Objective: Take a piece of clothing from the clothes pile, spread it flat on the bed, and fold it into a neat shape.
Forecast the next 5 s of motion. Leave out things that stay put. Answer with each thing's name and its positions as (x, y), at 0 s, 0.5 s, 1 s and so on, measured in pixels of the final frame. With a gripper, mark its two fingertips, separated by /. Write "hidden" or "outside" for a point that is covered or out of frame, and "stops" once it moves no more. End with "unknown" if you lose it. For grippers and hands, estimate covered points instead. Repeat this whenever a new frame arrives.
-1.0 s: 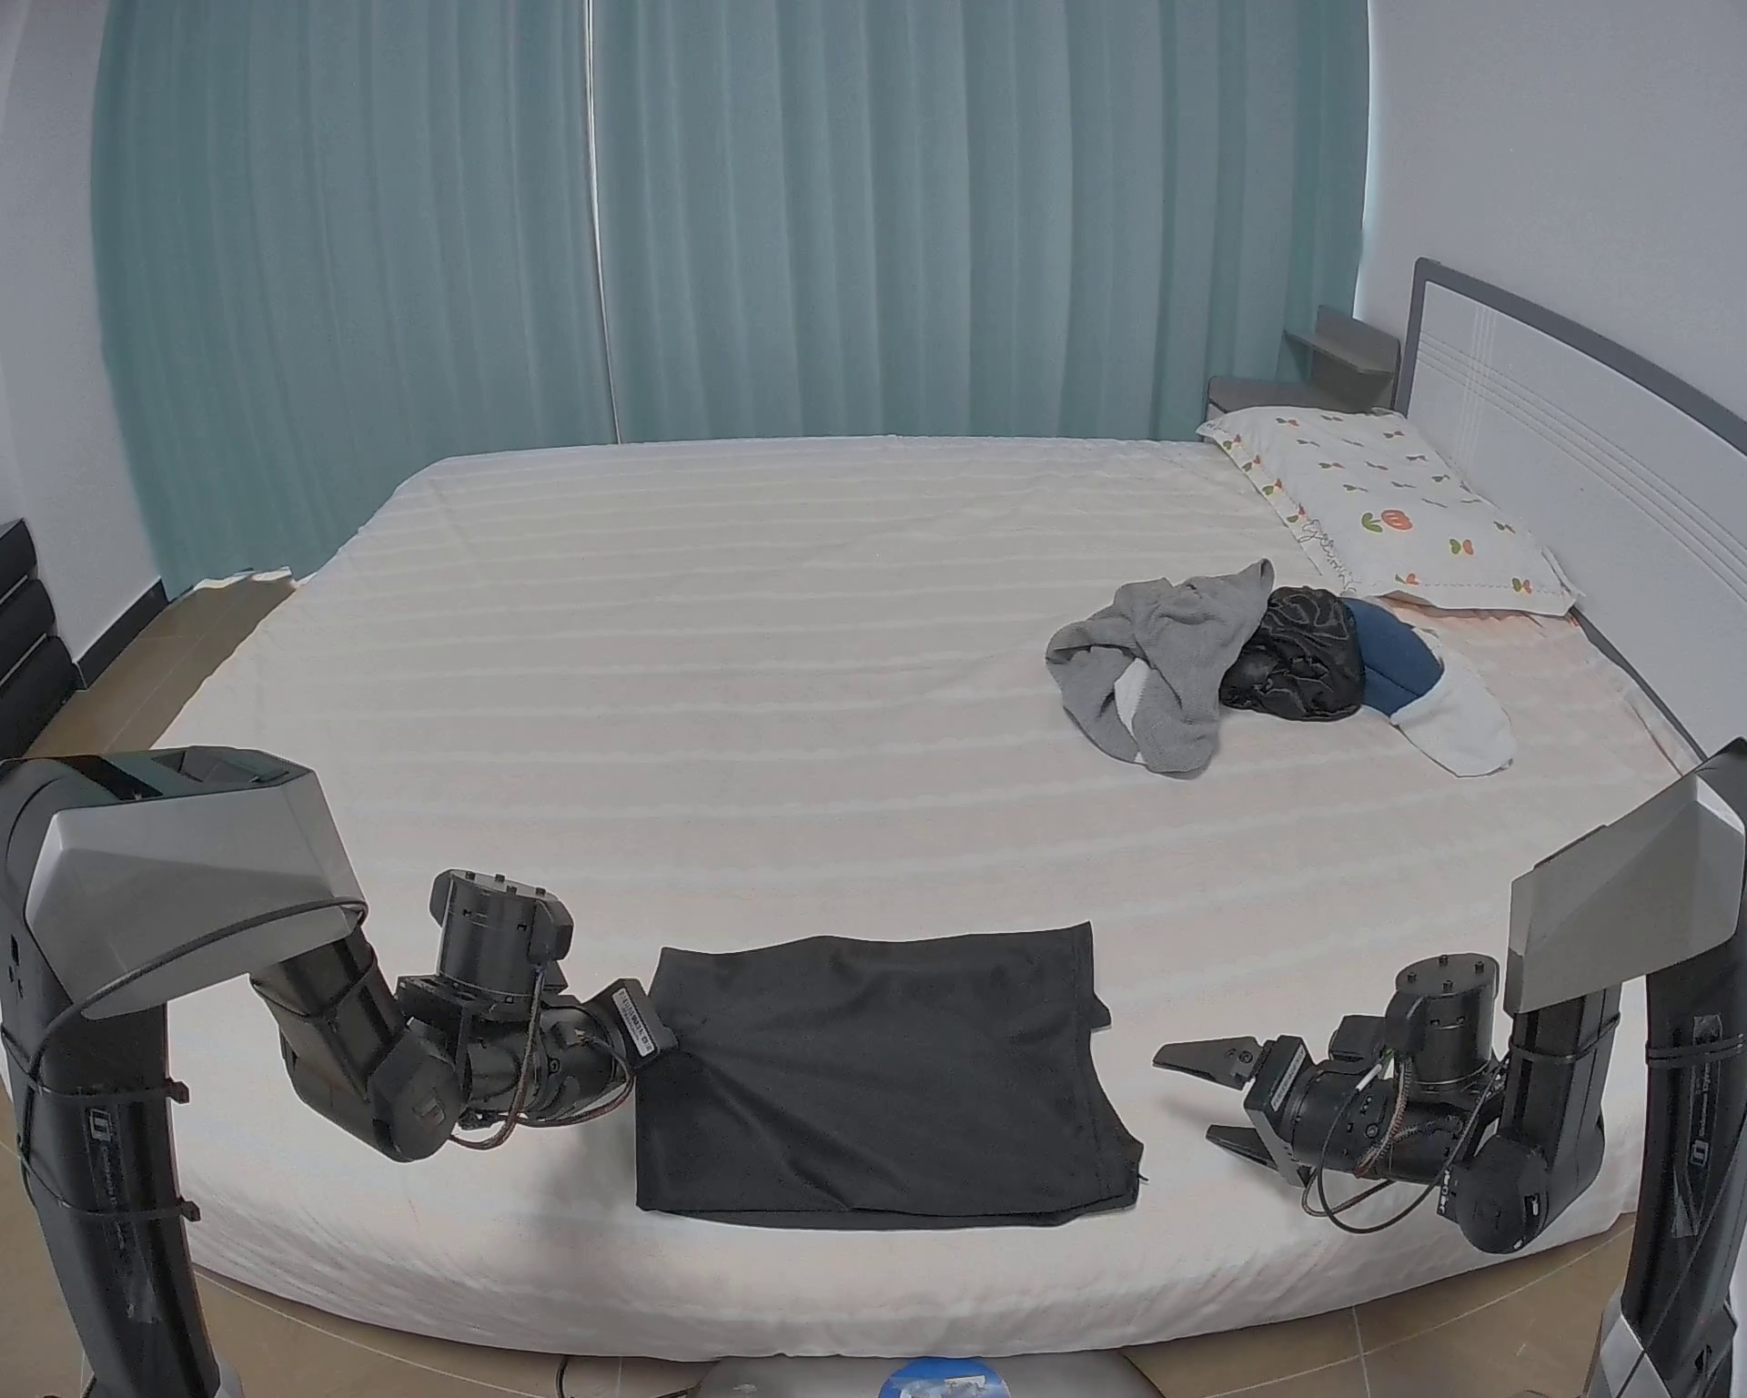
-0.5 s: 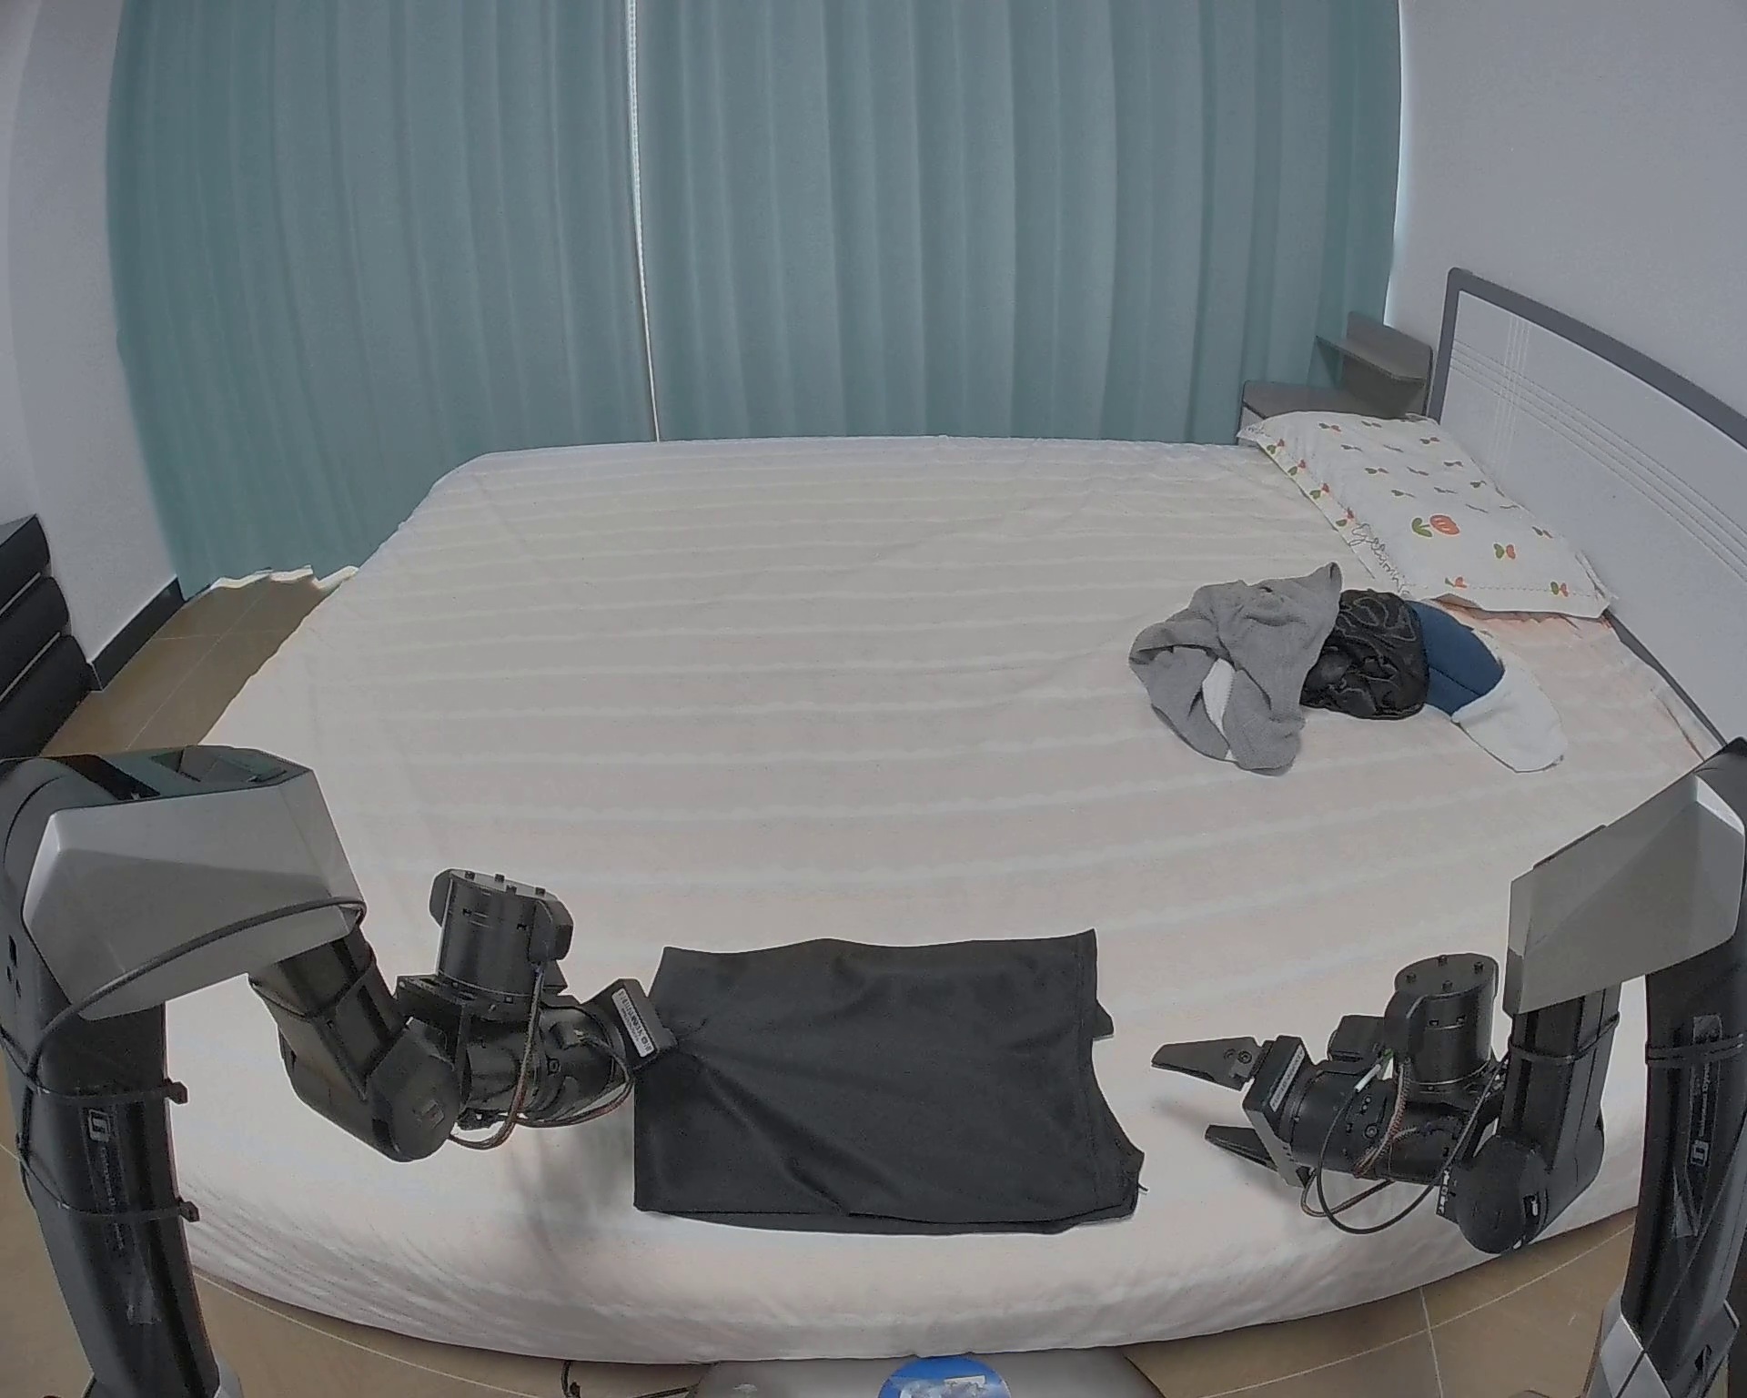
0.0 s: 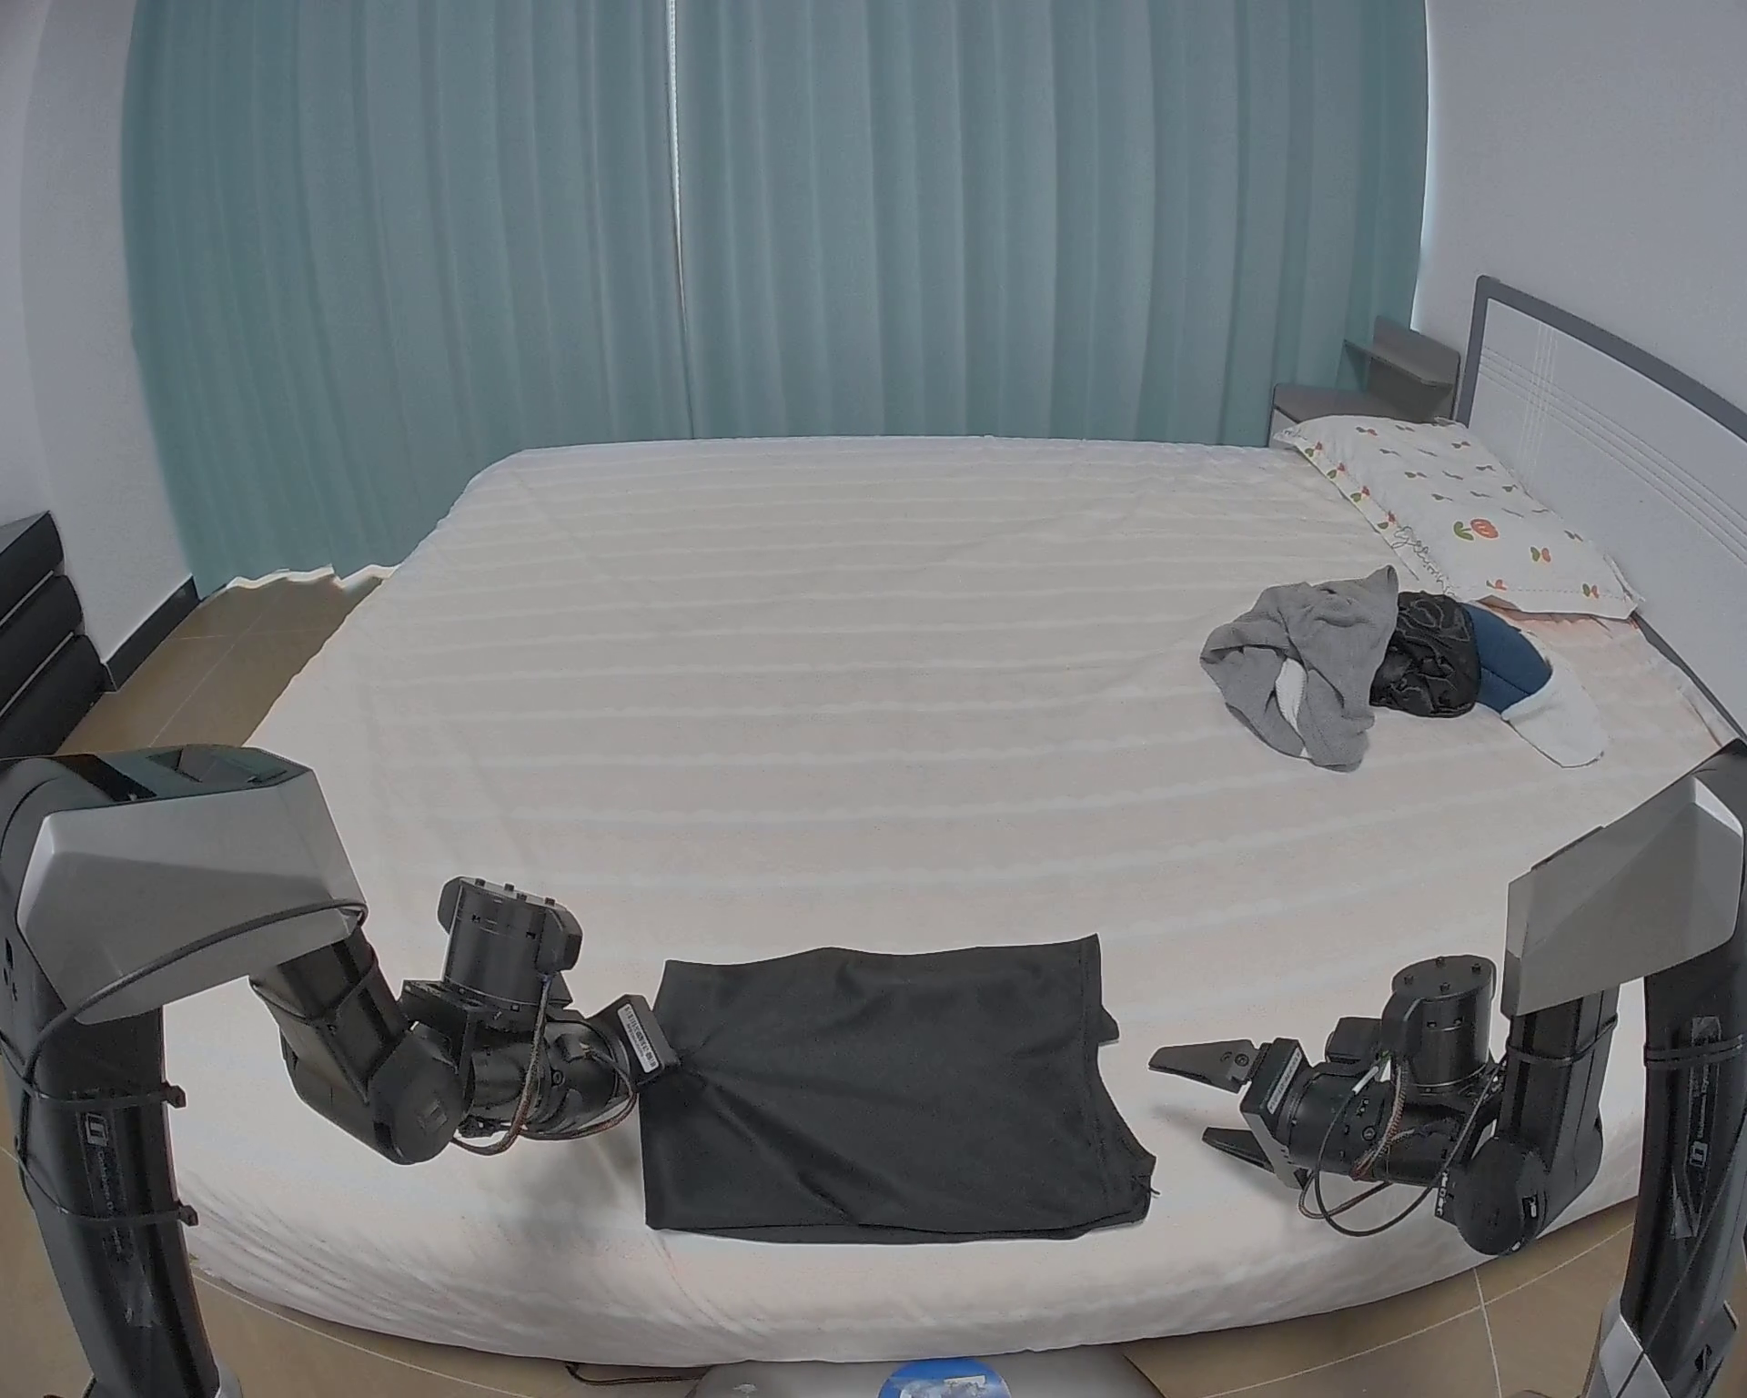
robot's left gripper: (666, 1065)/(673, 1061) (633, 1099)/(722, 1046) (627, 1096)/(723, 1031) (590, 1067)/(684, 993) (467, 954)/(553, 856) (243, 903)/(307, 803) (14, 958)/(58, 913) outside outside/(8, 1104) outside/(76, 1124) (52, 1146)/(152, 1184)
robot's right gripper: (1162, 1046)/(1212, 1120) (1161, 1047)/(1211, 1121) (1160, 1046)/(1210, 1120) (1115, 1063)/(1182, 1111) (1211, 962)/(1300, 983) (1412, 993)/(1500, 976) (1574, 1149)/(1647, 1109) (1674, 1178)/outside (1700, 1163)/outside (1693, 1137)/outside (1681, 1133)/outside

